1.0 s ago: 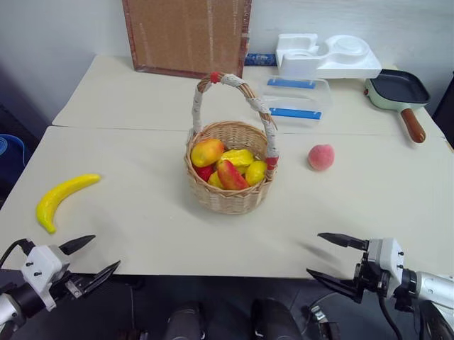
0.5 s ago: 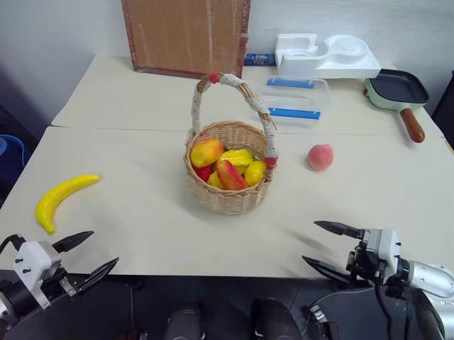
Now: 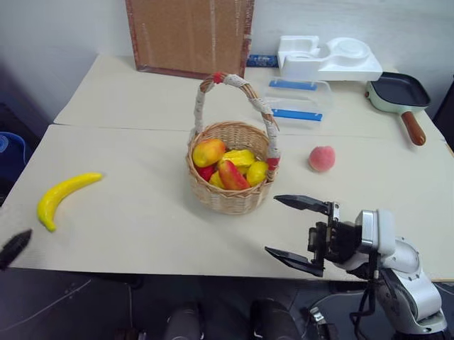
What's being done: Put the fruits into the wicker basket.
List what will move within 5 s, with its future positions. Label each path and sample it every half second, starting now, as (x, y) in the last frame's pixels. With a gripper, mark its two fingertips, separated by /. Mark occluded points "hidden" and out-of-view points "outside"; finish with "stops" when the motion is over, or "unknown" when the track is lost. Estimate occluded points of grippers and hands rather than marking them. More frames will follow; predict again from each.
yellow banana: (61, 195) (77, 178) (96, 157) (219, 145) (229, 152) stops
pink peach: (320, 157) (320, 157) (320, 157) (320, 157) (318, 156) (309, 151) (299, 138) (289, 126) (263, 137) (243, 164) (244, 165)
wicker basket: (230, 157) (230, 157) (230, 157) (230, 157) (228, 157) (220, 155) stops
left gripper: (32, 229)/(0, 248) (52, 193)/(41, 201) (79, 159)/(92, 168) (195, 135)/(203, 149) (174, 134)/(188, 156) (139, 160)/(150, 195) (146, 153)/(159, 185) (154, 145)/(168, 175) (155, 144)/(169, 174) (155, 147)/(169, 176) (158, 151)/(171, 181)
right gripper: (273, 197)/(265, 247) (279, 186)/(266, 232) (288, 176)/(271, 217) (308, 181)/(285, 218) (344, 188)/(315, 217) (375, 174)/(344, 191) (334, 146)/(311, 162) (293, 118)/(277, 133) (279, 104)/(266, 124) (290, 96)/(276, 123) (287, 129)/(277, 148)

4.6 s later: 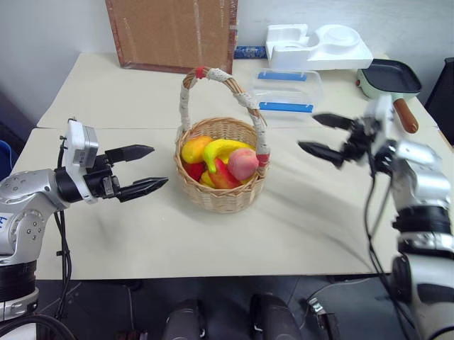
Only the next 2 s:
yellow banana: (224, 152) (226, 152) (228, 152) (314, 139) (345, 136)
pink peach: (243, 164) (244, 165) (246, 166) (332, 158) (365, 157)
wicker basket: (220, 155) (222, 156) (223, 157) (314, 143) (348, 139)
left gripper: (155, 149)/(169, 178) (159, 152)/(171, 182) (162, 154)/(173, 185) (176, 146)/(186, 177) (165, 162)/(174, 190)
right gripper: (311, 116)/(297, 143) (281, 132)/(272, 149) (250, 149)/(247, 156) (350, 139)/(343, 143) (399, 153)/(378, 164)

